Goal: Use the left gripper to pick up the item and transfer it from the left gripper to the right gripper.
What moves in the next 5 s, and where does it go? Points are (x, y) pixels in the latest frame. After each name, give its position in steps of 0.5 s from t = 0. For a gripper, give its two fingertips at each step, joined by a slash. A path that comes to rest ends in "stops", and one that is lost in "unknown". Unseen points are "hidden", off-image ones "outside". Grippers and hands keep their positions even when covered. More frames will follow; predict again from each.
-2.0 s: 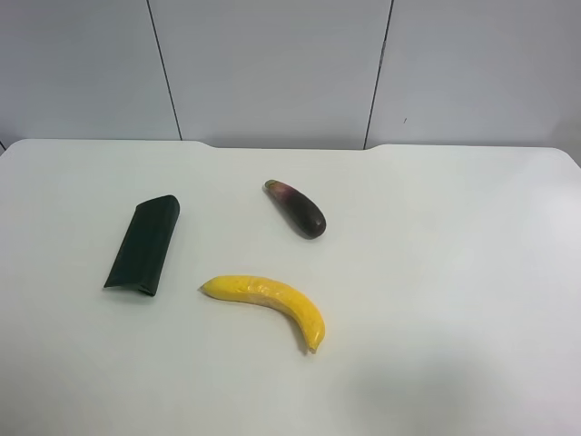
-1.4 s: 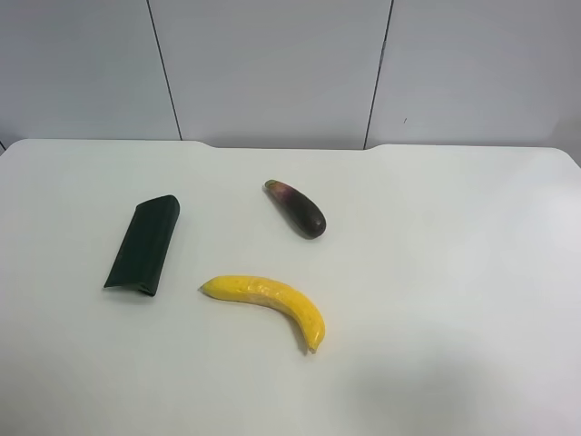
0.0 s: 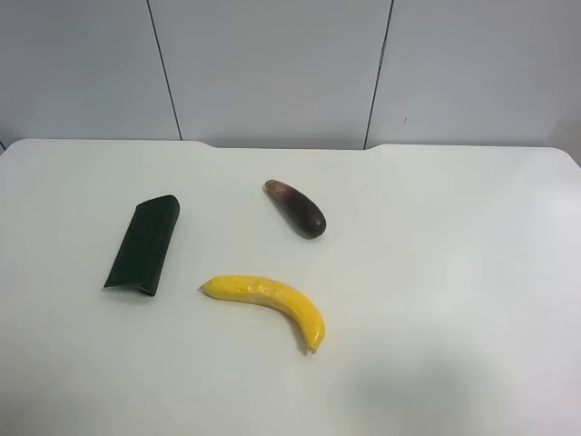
black glasses case: (144, 244) (144, 244) (144, 244) (144, 244) (144, 244) (144, 244) (144, 244) (143, 235) (138, 198) (168, 223) (216, 258)
left gripper: outside (2, 238)/(48, 225) (62, 247)/(130, 239) (96, 259)/(170, 257) (99, 271)/(170, 273) (95, 280)/(162, 285) (104, 282)/(156, 285) (102, 271)/(146, 276) (92, 238)/(133, 244) (117, 255)/(150, 267) (158, 281)/(184, 301)

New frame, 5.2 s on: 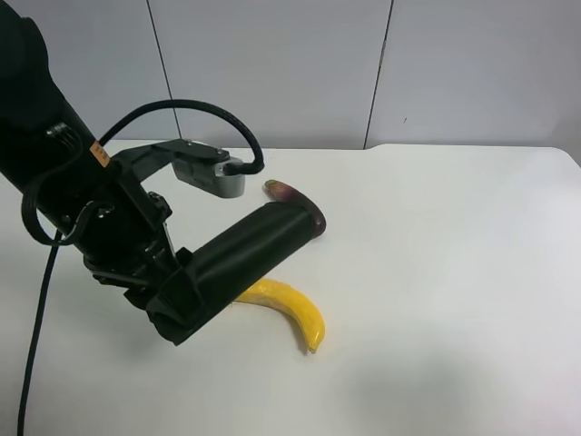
black glasses case: (234, 270) (251, 295) (262, 283) (267, 279) (275, 250) (288, 222) (301, 194) (321, 173) (350, 164) (373, 162) (372, 168)
left gripper: (174, 291)/(199, 314) (186, 313)/(208, 341) (200, 302)/(220, 331) (202, 295)/(221, 324) (211, 265)/(229, 292) (222, 238)/(241, 265) (233, 211)/(253, 238) (249, 193)/(270, 221) (269, 187)/(292, 217) (285, 186)/(309, 216) (285, 184)/(310, 218)
right gripper: outside outside outside outside outside outside outside (352, 95)/(391, 181) (342, 86)/(378, 173) (344, 104)/(381, 168) (347, 121)/(380, 171)

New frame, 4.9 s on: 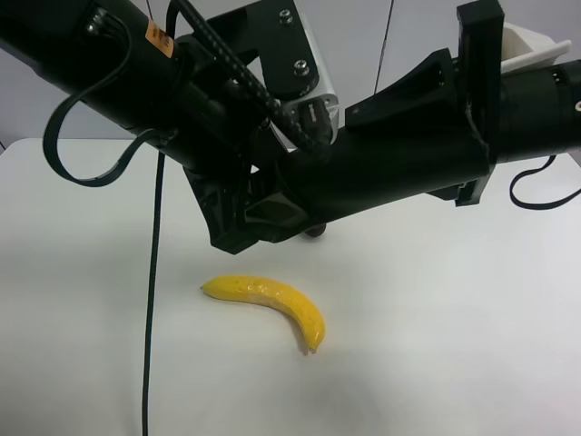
black glasses case: (374, 168) (360, 170) (351, 173) (350, 174) (350, 175) (352, 178) (356, 185) (373, 200) (404, 195) (439, 181) (422, 196)
left gripper: (284, 188)/(308, 218) (284, 168)/(314, 216) (219, 173)/(245, 208) (46, 138)/(66, 254) outside outside outside outside outside outside outside
right gripper: (346, 116)/(381, 170) (350, 143)/(374, 173) (350, 144)/(374, 174) (350, 146)/(374, 176) (351, 147)/(374, 177) (352, 151)/(376, 180) (355, 159)/(378, 187) (370, 179)/(389, 202) (400, 178)/(416, 196) (426, 165)/(441, 179) (409, 182)/(424, 191)

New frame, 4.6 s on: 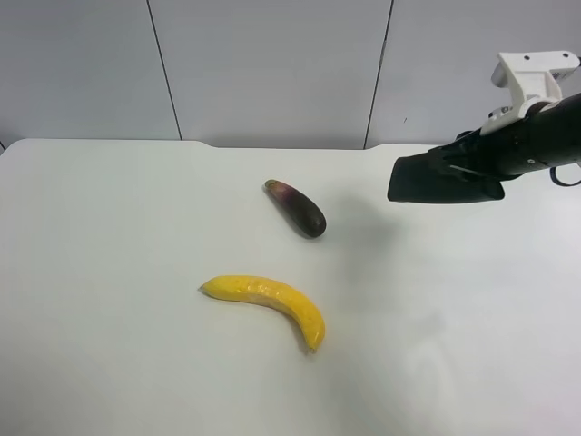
black glasses case: (443, 179) (419, 198) (403, 210) (396, 225) (398, 239) (405, 241) stops
right gripper: (429, 163)/(444, 177) (406, 184)/(421, 193) (388, 201)/(404, 204) (373, 228)/(392, 215) (367, 243)/(386, 216) (380, 237)/(399, 206) (443, 255)/(467, 222) (534, 291)/(567, 268) outside outside outside

